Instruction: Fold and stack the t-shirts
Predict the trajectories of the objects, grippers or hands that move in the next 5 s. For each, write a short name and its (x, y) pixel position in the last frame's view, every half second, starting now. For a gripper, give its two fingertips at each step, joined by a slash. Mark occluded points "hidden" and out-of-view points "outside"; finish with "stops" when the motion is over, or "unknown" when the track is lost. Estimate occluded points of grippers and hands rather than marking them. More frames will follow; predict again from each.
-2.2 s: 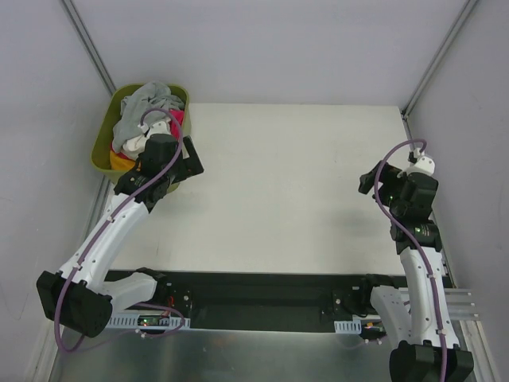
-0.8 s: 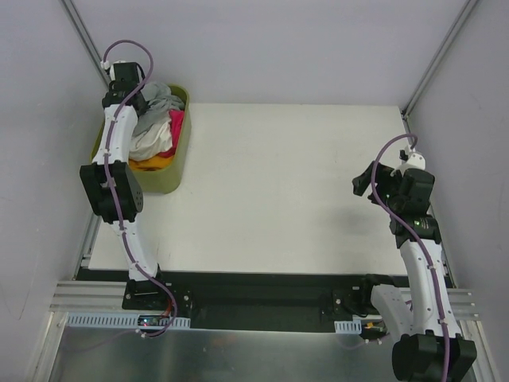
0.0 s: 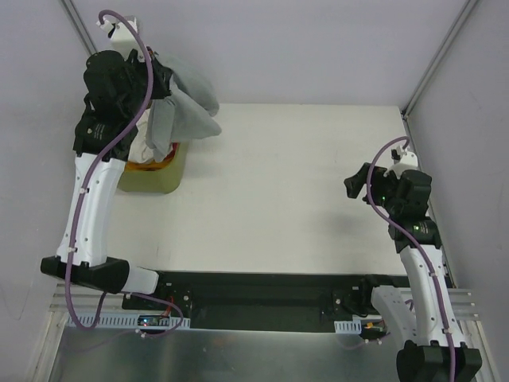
gray t-shirt: (180, 107) (262, 146) (274, 190) (274, 191) (274, 191) (274, 191) (275, 185) (275, 183) (272, 187) (283, 192) (306, 190)
robot's left gripper: (170, 69)/(171, 69) (250, 82)/(251, 82) (226, 136)/(256, 141) (202, 162)/(232, 160) (201, 187)/(230, 184) (199, 200)/(227, 196) (212, 209)/(239, 205) (236, 196)/(236, 196) (210, 173)/(211, 173) (178, 158)/(179, 158) (195, 139)/(196, 139)
robot's right gripper: (346, 180)/(372, 184) (353, 176)/(380, 181) (352, 178)/(379, 184) (294, 204)/(317, 198) (270, 252)/(287, 240) (281, 250)/(281, 250) (310, 207)/(310, 207) (312, 207)/(312, 207) (345, 176)/(345, 176) (407, 155)/(407, 155) (415, 134)/(415, 134)

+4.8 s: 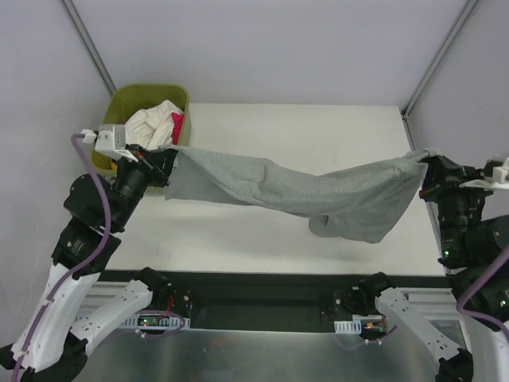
robot's left gripper: (175, 146)/(176, 146) (203, 141)/(226, 134) (205, 166)/(231, 159) (191, 206)/(211, 196) (195, 197)/(204, 192) (196, 205)/(208, 200) (195, 209)/(207, 203) (203, 202)/(204, 201) (209, 201)/(210, 201) stops
robot's right gripper: (433, 150)/(434, 150) (386, 136)/(400, 138) (373, 157)/(403, 165) (362, 175)/(390, 184) (362, 174)/(390, 183) (361, 174)/(390, 183) (360, 175)/(389, 184) (361, 175)/(389, 185) (355, 188)/(382, 199) (344, 230)/(370, 244) (344, 243)/(361, 253)

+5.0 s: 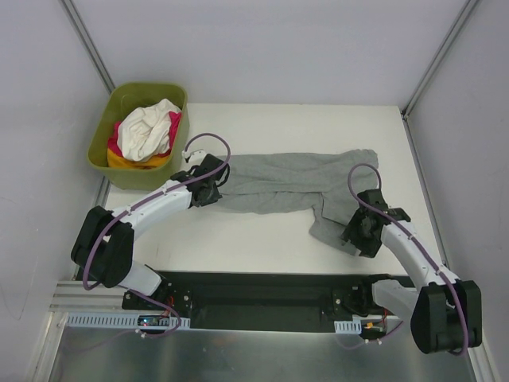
gray t-shirt: (306, 190) (306, 190) (299, 185) (302, 175) (329, 167) (328, 178) (311, 193) (310, 193) (307, 189) (307, 193) (306, 198)
robot's left gripper: (208, 198)/(209, 198) (207, 199)/(208, 199) (206, 195)/(206, 195) (203, 168)/(204, 168) (177, 124)/(177, 124) (139, 102)/(140, 103) (220, 88)/(220, 88) (235, 128)/(236, 128) (234, 127)/(234, 127) (224, 133)/(225, 133) (218, 142)/(219, 142)
robot's right gripper: (345, 244)/(359, 253) (346, 245)/(350, 247) (352, 209)/(352, 209) (386, 153)/(386, 153) (474, 112)/(474, 112) outside (427, 78)/(427, 78) (371, 130)/(371, 130) (371, 131)/(371, 131) (377, 155)/(377, 155) (367, 181)/(368, 181)

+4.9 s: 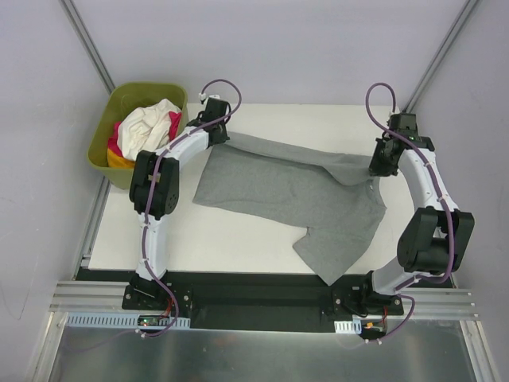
robot's left gripper: (219, 138)/(219, 138) (207, 142)/(229, 139) (221, 143)/(245, 140) (220, 161)/(243, 158) (216, 169)/(240, 164) (204, 190)/(230, 183) (185, 229)/(208, 214) (193, 219)/(206, 209) (197, 217)/(204, 212) (202, 218)/(204, 216) (202, 216)/(202, 216)
robot's right gripper: (372, 174)/(372, 174) (355, 192)/(377, 199) (337, 180)/(363, 187) (340, 180)/(363, 189) (342, 169)/(364, 179) (352, 172)/(376, 183) (349, 183)/(372, 194) (349, 182)/(373, 193) (350, 182)/(374, 193) (350, 182)/(374, 194) (328, 205)/(354, 210)

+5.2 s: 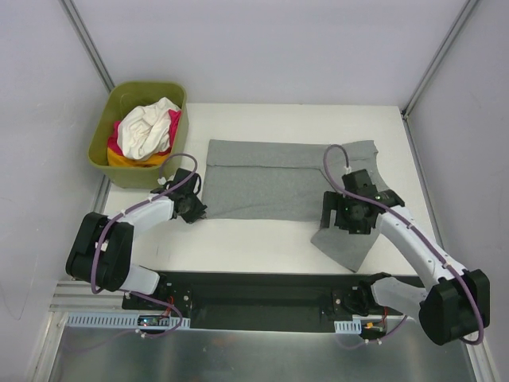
gray t-shirt: (304, 189) (302, 191) (301, 192) (300, 193) (299, 193) (295, 193) (290, 194) (288, 196) (292, 187) (293, 182) (291, 179)
robot's left gripper: (201, 217)/(202, 216) (198, 219)/(199, 219) (197, 219)/(198, 219) (197, 220)/(197, 220) (196, 221)/(197, 221) (195, 223)/(195, 223) (194, 231)/(194, 231) (195, 225)/(195, 225) (194, 199)/(195, 199) (194, 182)/(195, 181) (193, 177)/(205, 168)
robot's right gripper: (321, 227)/(349, 231) (317, 261)/(346, 268) (321, 265)/(347, 273) (333, 255)/(354, 268) (334, 261)/(346, 267) (340, 253)/(340, 253) (352, 257)/(352, 257) (355, 240)/(355, 240) (353, 182)/(353, 182) (353, 158)/(353, 158) (342, 142)/(348, 145)

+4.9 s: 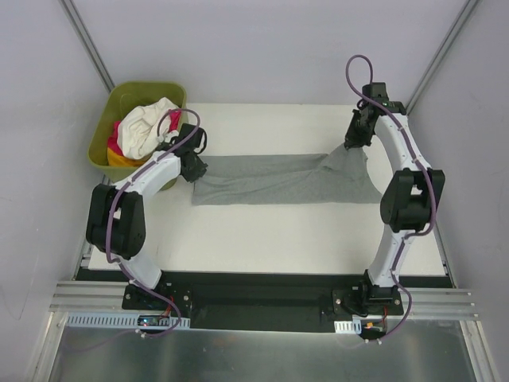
gray t-shirt: (291, 179) (291, 179) (291, 179) (291, 179) (291, 179) (291, 179) (291, 179) (291, 179) (290, 179) (275, 178) (266, 188)
robot's left gripper: (196, 177)/(199, 175) (196, 176)/(218, 161) (206, 182)/(230, 169) (198, 190)/(223, 177) (200, 193)/(225, 180) (200, 195)/(225, 182) (201, 193)/(226, 180) (203, 186)/(228, 175) (224, 181)/(248, 173) (241, 226)/(267, 223) (252, 210)/(278, 215)
robot's right gripper: (348, 146)/(349, 146) (330, 144)/(353, 153) (316, 162)/(337, 173) (285, 140)/(305, 148) (315, 148)/(337, 156) (325, 163)/(328, 164) (309, 161)/(311, 162) (290, 153)/(312, 160) (319, 169)/(340, 182) (301, 137)/(320, 147) (283, 136)/(304, 139)

